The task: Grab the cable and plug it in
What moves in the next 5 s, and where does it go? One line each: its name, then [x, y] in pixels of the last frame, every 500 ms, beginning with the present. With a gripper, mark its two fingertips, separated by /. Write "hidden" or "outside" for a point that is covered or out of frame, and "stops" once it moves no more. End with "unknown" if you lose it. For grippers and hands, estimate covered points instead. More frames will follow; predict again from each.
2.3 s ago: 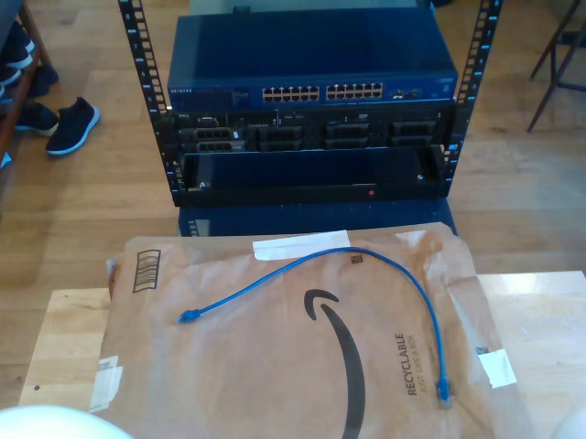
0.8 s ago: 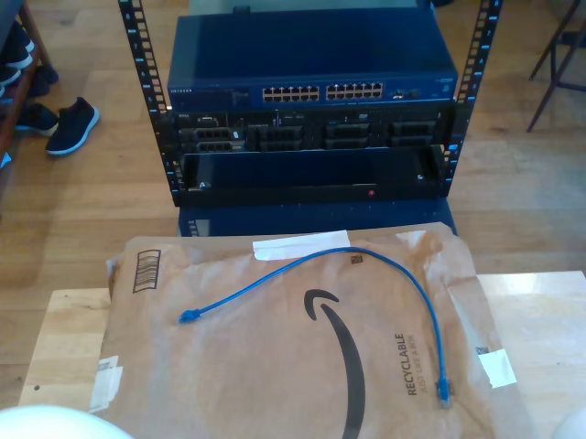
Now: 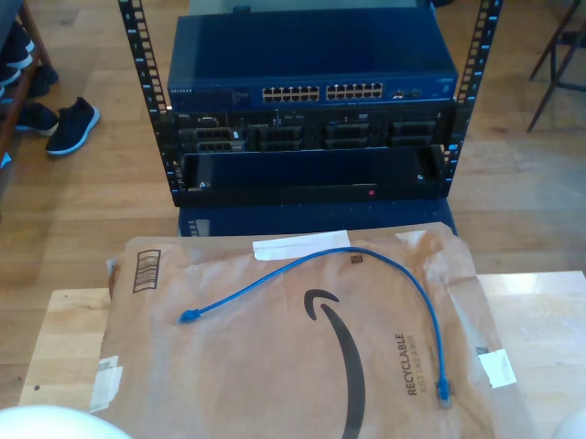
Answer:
blue ethernet cable: [350, 251] [350, 251] [350, 251] [350, 251] [350, 251] [350, 251] [350, 253] [363, 266] [385, 286] [375, 292] [355, 287]
robot's left gripper: outside outside outside outside [50, 416]/[62, 359] [91, 385]/[95, 333] [94, 365]/[97, 317] [93, 360]/[96, 312] [134, 294]/[135, 250] [188, 234]/[194, 189] [197, 210]/[210, 161]
robot's right gripper: outside outside outside outside [438, 298]/[471, 350] [253, 248]/[273, 292] [231, 279]/[246, 321] [238, 297]/[246, 319] [263, 294]/[264, 298] [286, 261]/[285, 266] [281, 237]/[281, 242]

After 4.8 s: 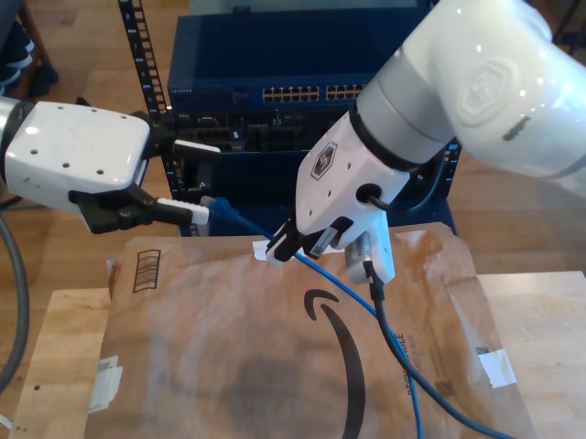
blue ethernet cable: [353, 294] [357, 279] [357, 280] [357, 282] [357, 284] [359, 285] [350, 291] [333, 286] [331, 273] [324, 266] [316, 273]
robot's left gripper: [199, 213]/[212, 161] [198, 214]/[214, 172] [199, 208]/[209, 182] [196, 205]/[203, 186] [198, 201]/[202, 188] [197, 201]/[201, 191] [194, 201]/[195, 196] [175, 200]/[178, 198] [155, 177]/[161, 176] [138, 167]/[146, 166] [134, 169]/[142, 168]
robot's right gripper: [280, 249]/[279, 254] [280, 231]/[280, 236] [280, 232]/[279, 237] [278, 234]/[278, 239] [278, 236]/[278, 241] [278, 237]/[278, 243] [271, 230]/[273, 261] [288, 111]/[286, 193] [223, 86]/[222, 184] [199, 113]/[201, 210] [177, 127]/[180, 208]

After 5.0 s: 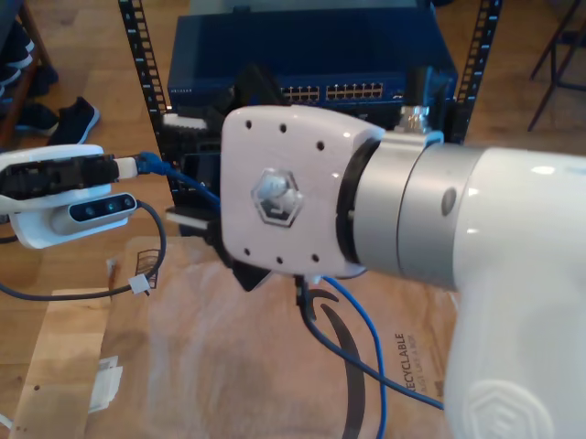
blue ethernet cable: [316, 273] [318, 286] [321, 292] [322, 292] [322, 292] [325, 291] [344, 282] [382, 278] [430, 279] [509, 316] [530, 330]
robot's left gripper: [134, 169]/[142, 169] [136, 173]/[144, 173] [137, 185]/[145, 185] [140, 185]/[148, 185] [138, 186]/[146, 186] [139, 186]/[147, 186] [140, 194]/[149, 194] [91, 185]/[164, 187] outside/[29, 295] outside outside
robot's right gripper: [183, 123]/[186, 204] [174, 142]/[178, 209] [173, 152]/[176, 206] [172, 161]/[174, 203] [170, 164]/[173, 205] [170, 165]/[172, 202] [169, 169]/[170, 198] [168, 168]/[169, 182] [285, 133]/[284, 143] [425, 135]/[422, 143] [457, 187]/[457, 194]

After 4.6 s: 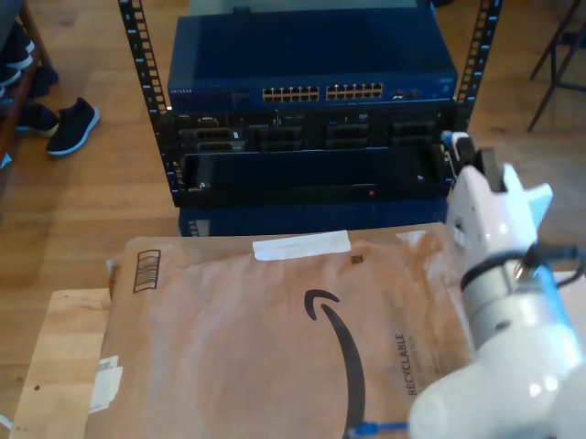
blue ethernet cable: [526, 325] [531, 331] [536, 338] [538, 344] [527, 348] [517, 353] [509, 358] [506, 364] [490, 370] [462, 353] [426, 302]
robot's right gripper: [465, 143]/[463, 151] [461, 189]/[461, 195] [460, 195]/[460, 202] [465, 200]/[465, 207] [454, 206]/[454, 212] [434, 222]/[434, 228] [407, 229]/[409, 235] [406, 241]/[407, 247] [366, 234]/[367, 239] [377, 218]/[377, 223] [339, 142]/[338, 147]

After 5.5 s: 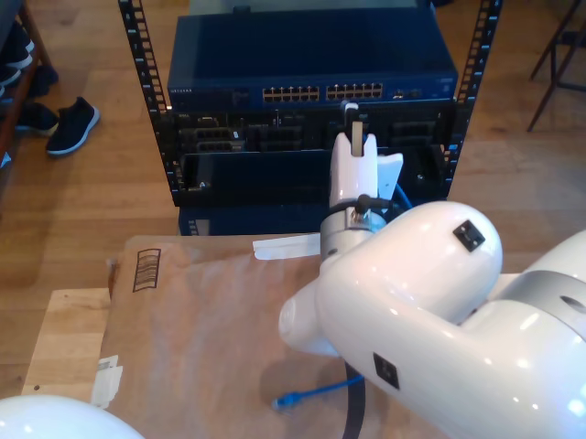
blue ethernet cable: [412, 265] [416, 255] [420, 245] [422, 237] [425, 234] stops
robot's right gripper: [351, 114]/[350, 120] [361, 111]/[361, 116] [383, 105]/[382, 110] [382, 102]/[382, 107] stops

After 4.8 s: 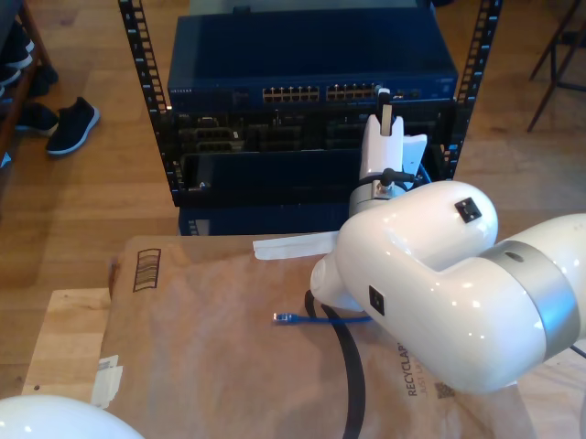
robot's right gripper: [383, 99]/[383, 104] [383, 99]/[382, 103] [382, 98]/[382, 103] [380, 97]/[379, 102] [381, 93]/[380, 98] [383, 91]/[383, 96] [373, 101]/[372, 114] [374, 94]/[372, 107] [382, 94]/[381, 106] [383, 97]/[383, 102] [382, 87]/[381, 101]

